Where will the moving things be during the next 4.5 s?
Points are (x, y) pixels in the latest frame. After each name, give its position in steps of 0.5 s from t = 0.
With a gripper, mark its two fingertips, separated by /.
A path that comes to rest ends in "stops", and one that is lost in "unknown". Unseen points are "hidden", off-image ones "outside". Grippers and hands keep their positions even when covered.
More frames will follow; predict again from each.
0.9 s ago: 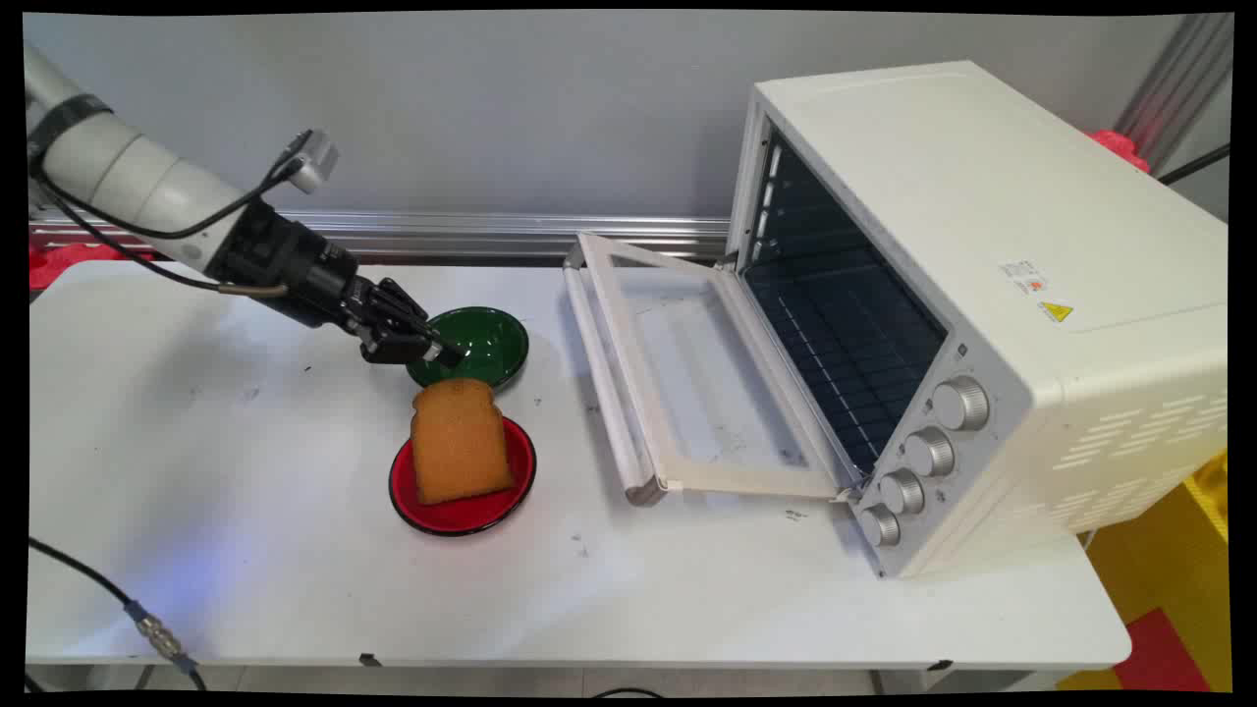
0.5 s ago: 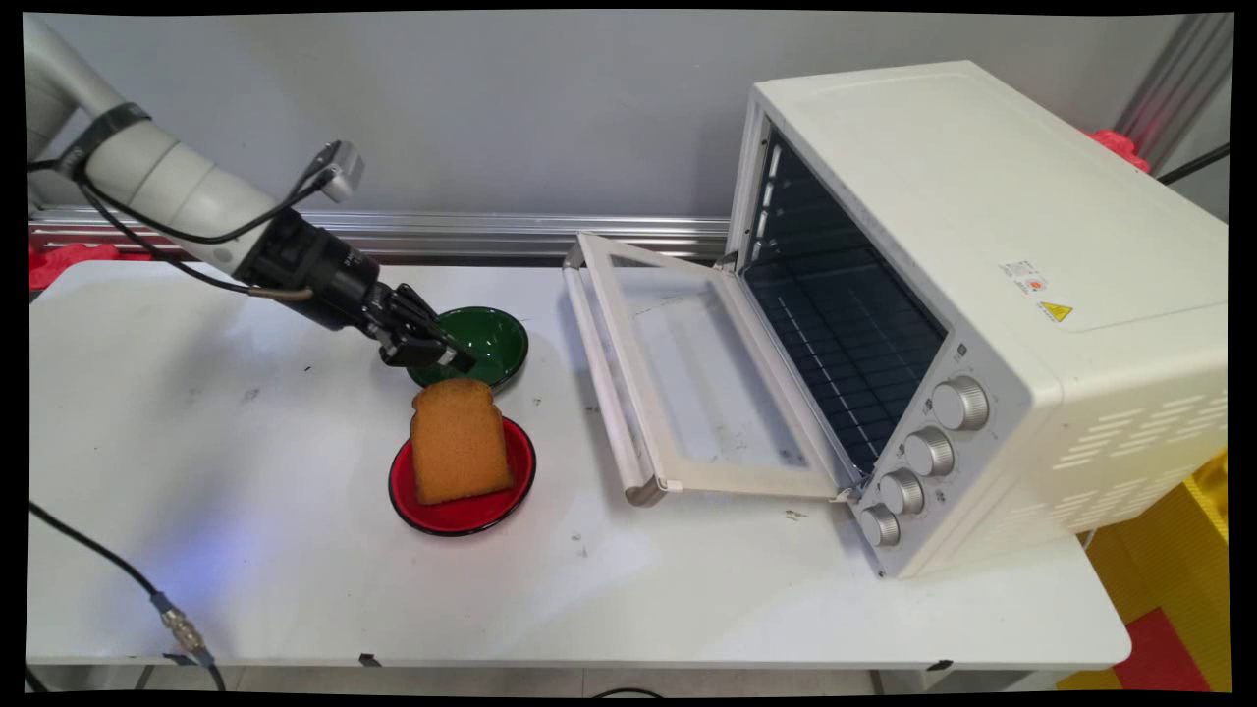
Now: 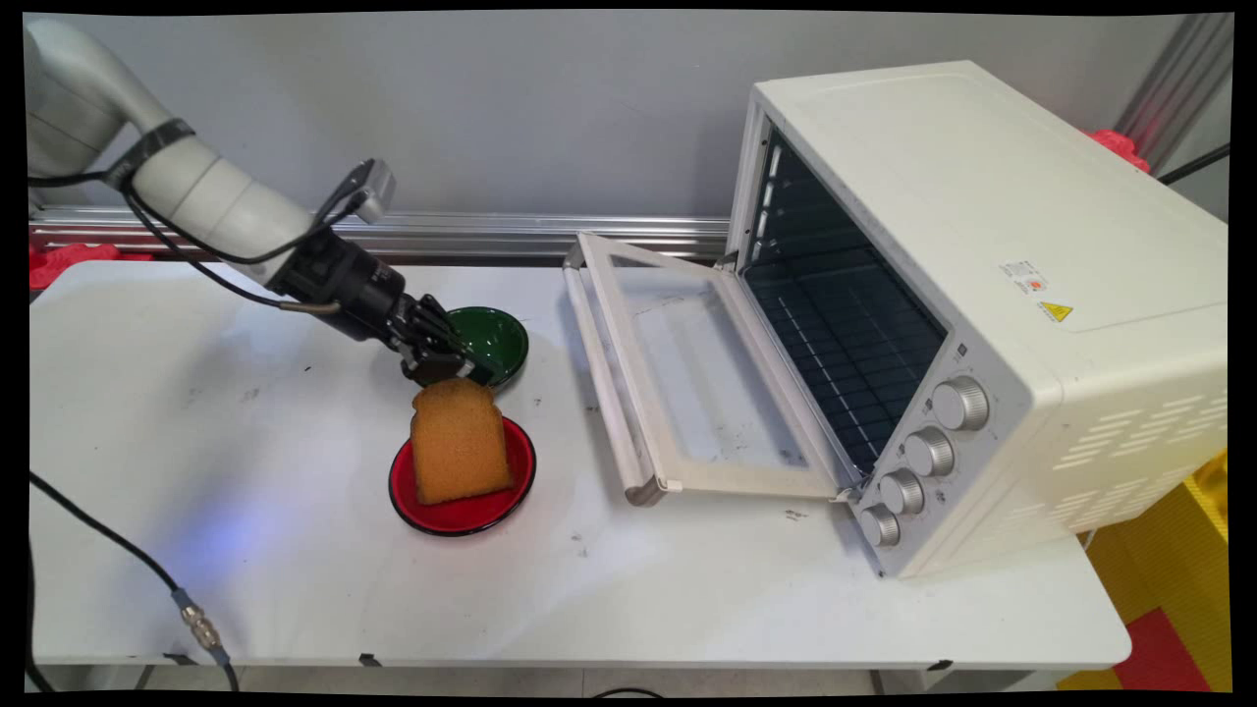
toaster oven glass door: (699, 367) (699, 367) (699, 367) (699, 367) (699, 367) (700, 366) (706, 359) (717, 347) (731, 333) (740, 324)
black robot gripper: (487, 383)/(495, 373) (524, 396)/(532, 386) (555, 407)/(563, 397) (579, 407)/(587, 397) (596, 407)/(604, 397) (610, 398)/(617, 388) (621, 377)/(627, 367) (637, 352)/(642, 342) (660, 324)/(664, 314) (678, 306)/(682, 297)

